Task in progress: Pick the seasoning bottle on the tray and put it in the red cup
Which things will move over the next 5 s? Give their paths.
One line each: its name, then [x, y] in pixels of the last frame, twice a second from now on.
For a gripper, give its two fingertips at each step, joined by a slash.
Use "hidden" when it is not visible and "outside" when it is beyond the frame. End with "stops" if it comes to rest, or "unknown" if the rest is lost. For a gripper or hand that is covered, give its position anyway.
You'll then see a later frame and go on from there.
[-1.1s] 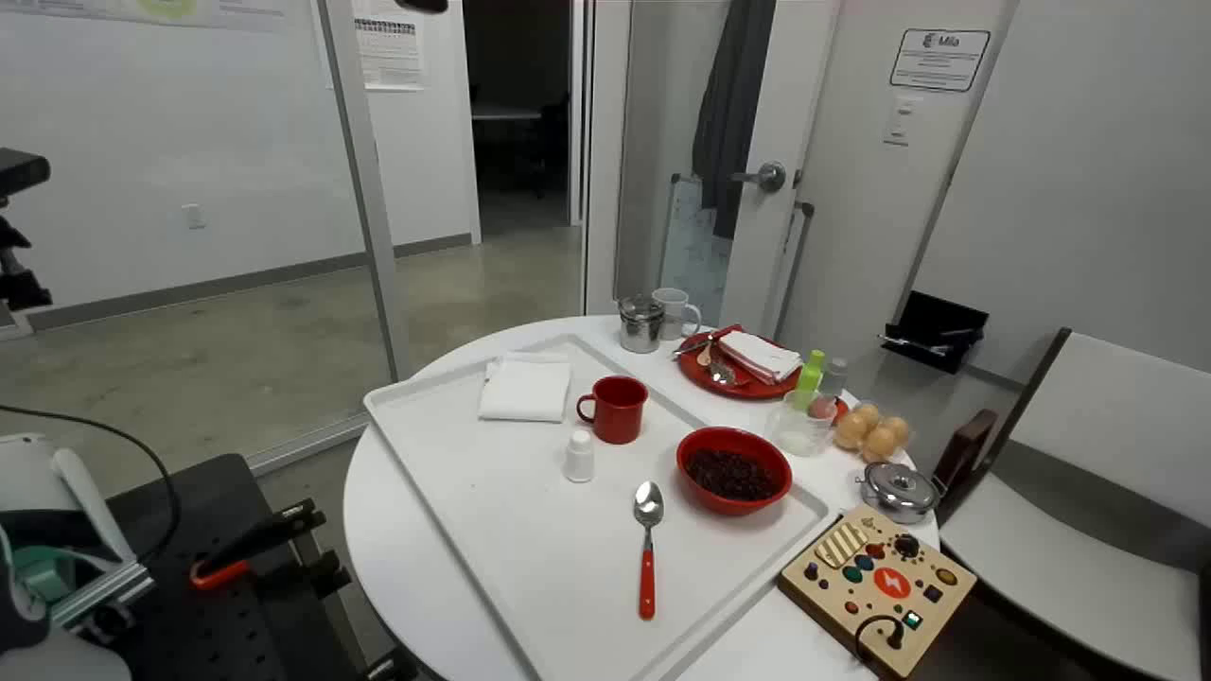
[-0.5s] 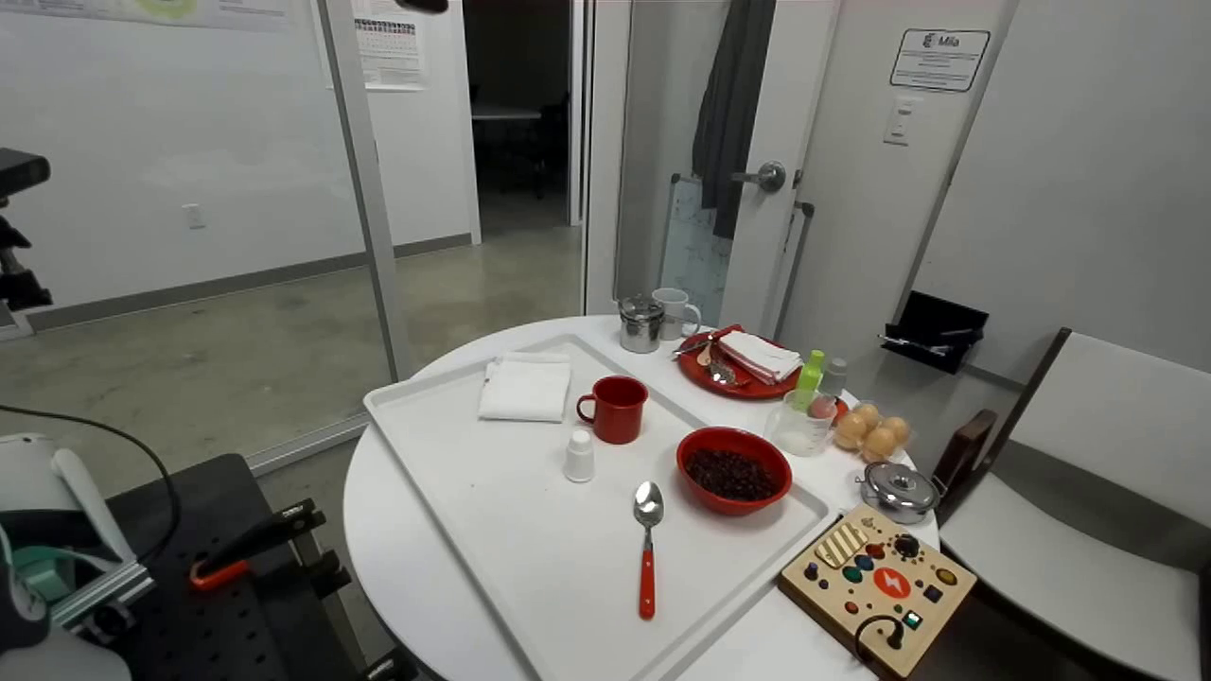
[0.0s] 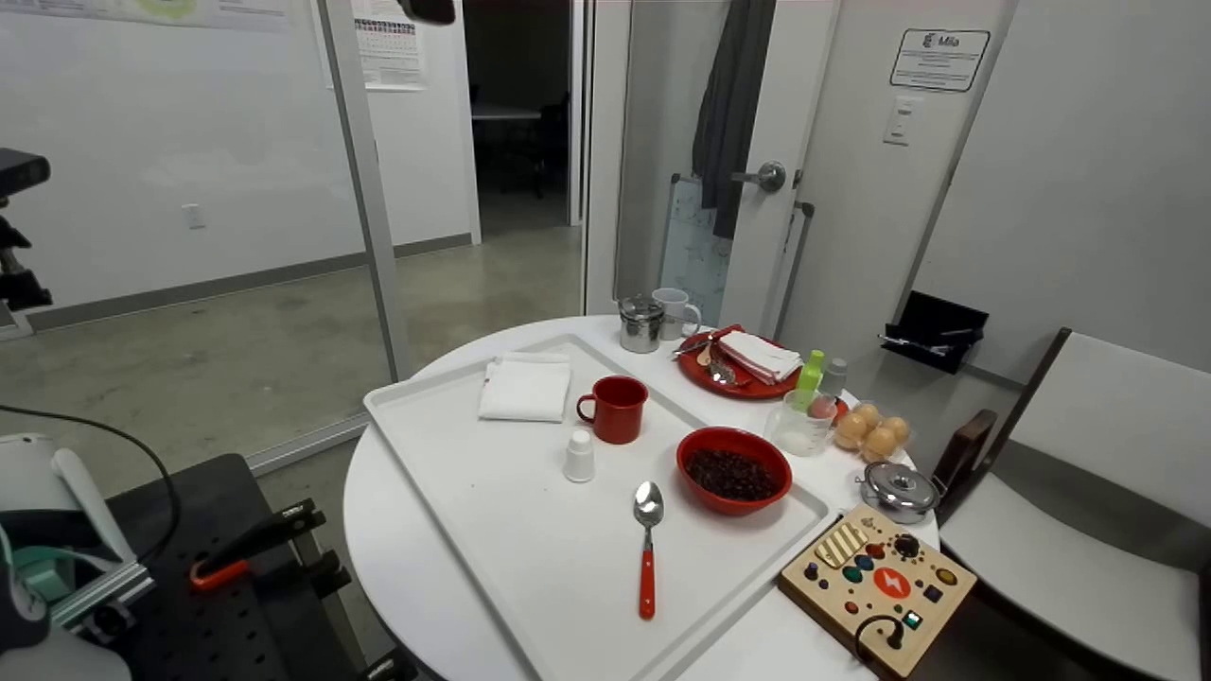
gripper: outside/[444, 27] [664, 72]/[491, 106] [629, 121]/[486, 146] [627, 208]/[511, 222] [602, 276]/[504, 285] [623, 325]/[535, 336] [643, 315]/[561, 320] [635, 328]/[557, 329] [616, 356]/[552, 354] [614, 412]/[555, 405] [624, 439]/[568, 430]

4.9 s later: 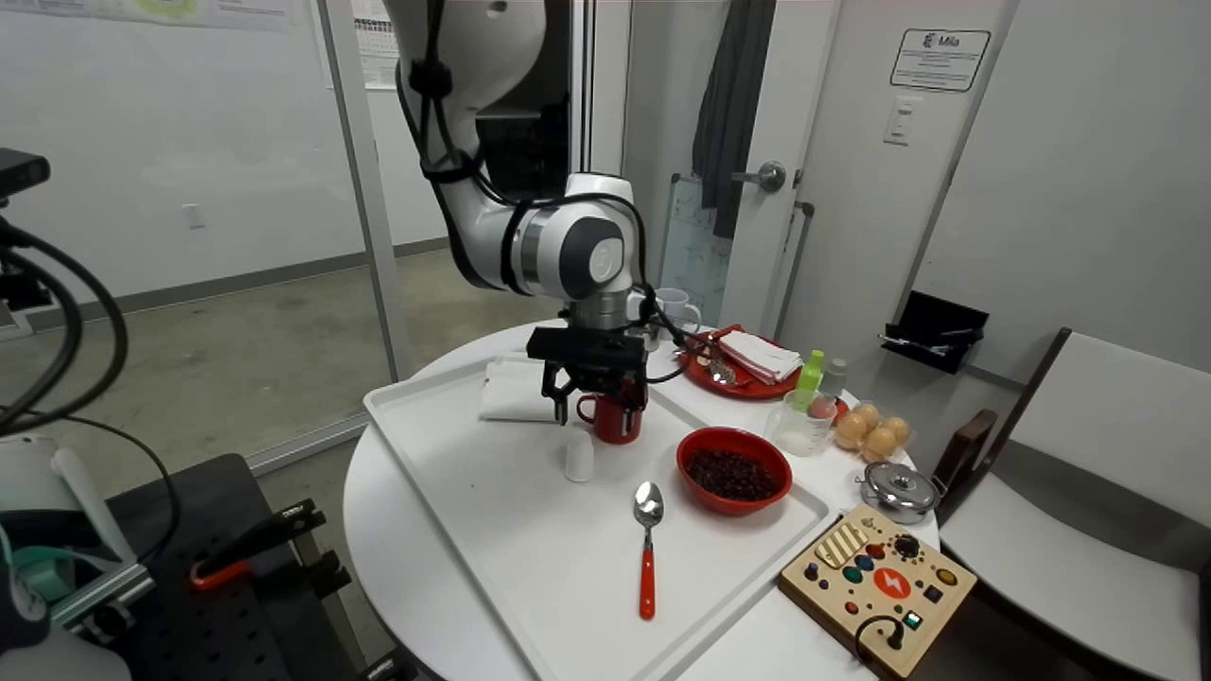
white seasoning bottle: [579, 456] [583, 456] [590, 452] [597, 410] [600, 350] [603, 343] [615, 356] [622, 373] [621, 403] stops
gripper: [623, 433]/[566, 424] [615, 452]/[571, 445] [603, 441]/[582, 437] [613, 398]/[591, 395] [614, 340]/[592, 339] [616, 333]/[595, 332] [629, 345]/[608, 344] [634, 365]/[614, 364] [643, 385]/[608, 383] [645, 377]/[597, 375] [638, 314]/[583, 314]

